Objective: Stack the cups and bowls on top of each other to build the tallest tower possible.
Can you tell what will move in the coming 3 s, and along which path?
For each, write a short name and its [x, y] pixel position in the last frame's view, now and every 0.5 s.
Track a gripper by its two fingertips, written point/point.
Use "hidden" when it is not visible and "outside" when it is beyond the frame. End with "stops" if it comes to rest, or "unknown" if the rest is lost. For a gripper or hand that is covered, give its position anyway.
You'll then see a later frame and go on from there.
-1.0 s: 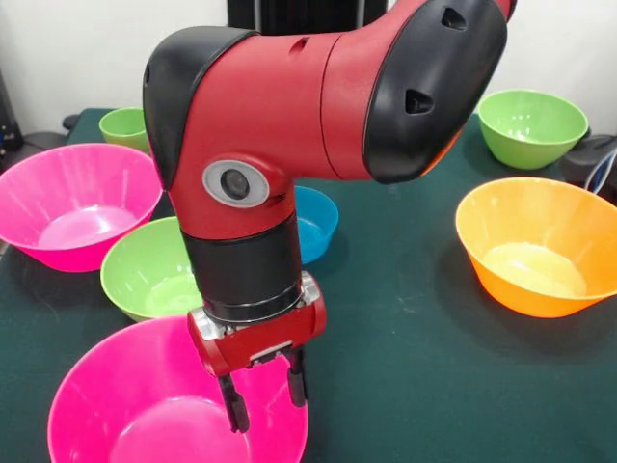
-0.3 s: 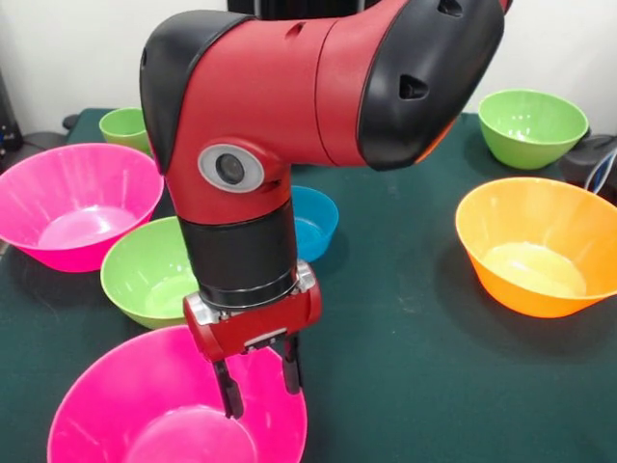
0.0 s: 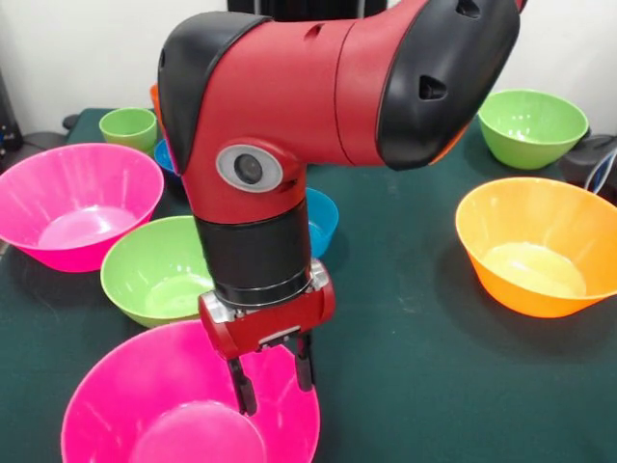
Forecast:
large pink bowl: [190, 422] [211, 410] [243, 401] [261, 397] [269, 396] stops
gripper: [301, 390]/[258, 407] [316, 391]/[275, 408] [334, 386]/[295, 403] [333, 369]/[295, 384] [333, 332]/[294, 345] [353, 299]/[313, 312] [352, 299]/[313, 312]

